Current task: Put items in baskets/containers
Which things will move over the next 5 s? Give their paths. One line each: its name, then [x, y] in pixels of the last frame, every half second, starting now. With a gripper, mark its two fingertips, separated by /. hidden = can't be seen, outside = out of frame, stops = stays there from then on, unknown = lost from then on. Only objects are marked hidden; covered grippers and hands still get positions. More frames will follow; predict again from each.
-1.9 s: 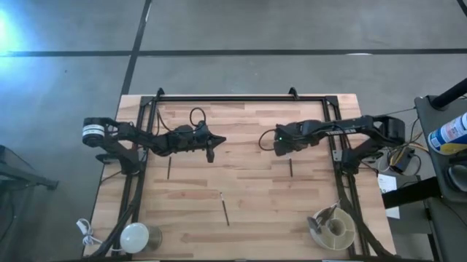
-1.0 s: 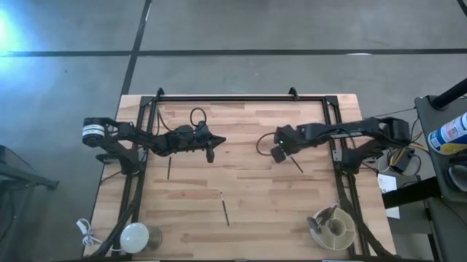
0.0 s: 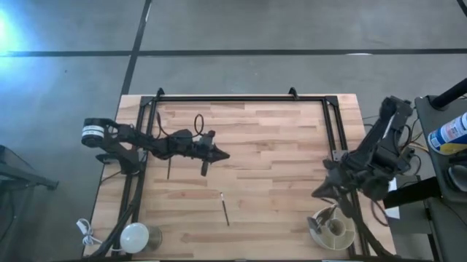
slim black makeup brush: [321, 199] [324, 211] [327, 221] stops
robot's right gripper: [311, 194]/[311, 194] [328, 211]/[328, 211] [327, 218]/[327, 218] [327, 220]/[327, 220] [328, 222]/[327, 219] [332, 224]/[329, 218] [324, 217]/[324, 217] [325, 224]/[324, 224] [329, 218]/[328, 216] [325, 222]/[323, 217] [325, 216]/[325, 215]

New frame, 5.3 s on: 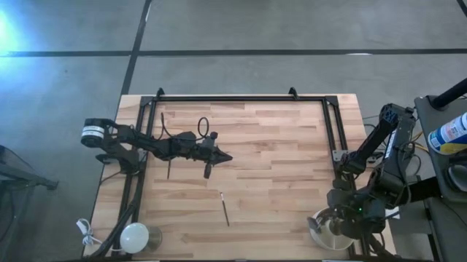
slim black makeup brush: [169, 165] [169, 165] [169, 165] [169, 165] [169, 165] [169, 165] [169, 165] [169, 165] [168, 164] [171, 160] [196, 151]
robot's left gripper: [232, 159]/[232, 159] [232, 159]/[232, 159] [232, 156]/[232, 156] [232, 156]/[232, 156] [231, 150]/[231, 150] [224, 139]/[224, 139] [182, 145]/[183, 145] [171, 151]/[175, 152] [171, 149]/[174, 150] [178, 145]/[178, 145] [207, 133]/[207, 133]
robot's right gripper: [328, 215]/[328, 215] [328, 216]/[328, 216] [331, 218]/[330, 213] [317, 206]/[317, 203] [274, 191]/[274, 191] [266, 152]/[266, 152] [270, 148]/[270, 148] stops

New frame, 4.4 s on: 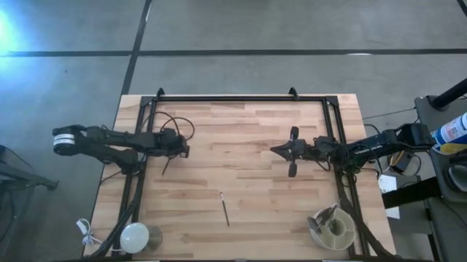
slim black makeup brush: [168, 162] [193, 152] [217, 145] [233, 149] [240, 153] [243, 155] [265, 169] [300, 192] [322, 209] [323, 213] [325, 218]
robot's left gripper: [175, 147]/[175, 147] [203, 135]/[203, 135] [220, 134]/[220, 134] [236, 141]/[236, 141] [242, 146]/[242, 146] [242, 146]/[242, 146] [238, 145]/[238, 147] stops
robot's right gripper: [270, 149]/[270, 149] [270, 149]/[270, 149] [270, 147]/[270, 147] [254, 152]/[254, 149] [245, 152]/[245, 145] [239, 149]/[239, 147] [258, 162]/[258, 162] [296, 186]/[296, 186] [324, 206]/[324, 206] [324, 215]/[324, 214] [326, 221]/[324, 216]

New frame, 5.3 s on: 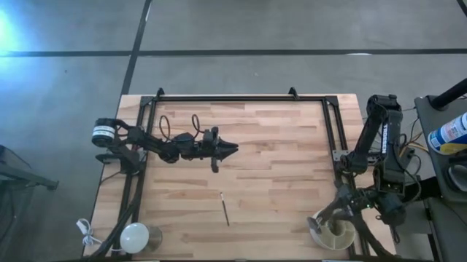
long black and silver makeup brush: [225, 209] [225, 209] [225, 209] [225, 209] [225, 209] [225, 209] [225, 209] [228, 210] [242, 203] [256, 187] [263, 175]
robot's left gripper: [238, 146]/[238, 148] [239, 154]/[239, 156] [238, 160]/[238, 160] [234, 160]/[234, 160] [222, 181]/[222, 181] [223, 196]/[227, 196] [220, 191]/[225, 191] [223, 193]/[224, 193] [243, 184]/[243, 184] [265, 169]/[265, 169] [268, 163]/[268, 163]
robot's right gripper: [327, 219]/[325, 213] [298, 198]/[298, 198] [274, 167]/[274, 167] [272, 153]/[272, 153] [272, 151]/[272, 151] [274, 153]/[274, 153] [275, 158]/[275, 158] [274, 159]/[274, 159] [275, 160]/[275, 159] [276, 165]/[276, 165] [273, 167]/[273, 166]

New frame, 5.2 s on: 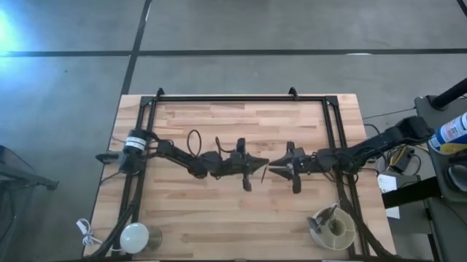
long black and silver makeup brush: [265, 171] [263, 169] [285, 179] [306, 190] [322, 211] [330, 224] [329, 222] stops
robot's left gripper: [268, 159]/[268, 159] [268, 158]/[268, 158] [254, 152]/[255, 154] [244, 155]/[244, 157] [244, 153]/[245, 156] [244, 152]/[244, 155] [244, 153]/[245, 156] [244, 155]/[244, 157] [245, 157]/[245, 157] [237, 155]/[237, 155] [219, 150]/[219, 150]
robot's right gripper: [270, 169]/[270, 165] [259, 165]/[259, 161] [268, 171]/[268, 170] [300, 186]/[300, 186] [329, 208]/[328, 207] [333, 222]/[333, 221] [333, 223]/[331, 219] [330, 218]/[329, 217] [311, 212]/[311, 212] [280, 188]/[280, 188] [269, 153]/[269, 153]

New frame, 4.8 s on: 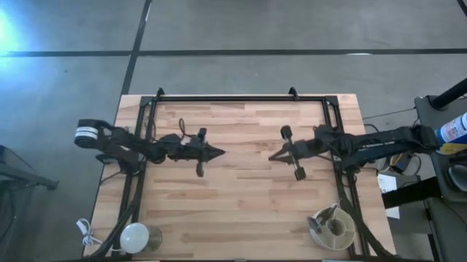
robot's left gripper: [226, 152]/[226, 152] [208, 147]/[208, 147] [202, 146]/[202, 146] [199, 144]/[199, 144] [195, 143]/[195, 143] [191, 145]/[191, 145] [186, 149]/[186, 149] [182, 138]/[182, 138] stops
robot's right gripper: [269, 161]/[269, 161] [269, 144]/[269, 144] [285, 140]/[285, 140] [300, 136]/[300, 136] [296, 141]/[296, 141] stops

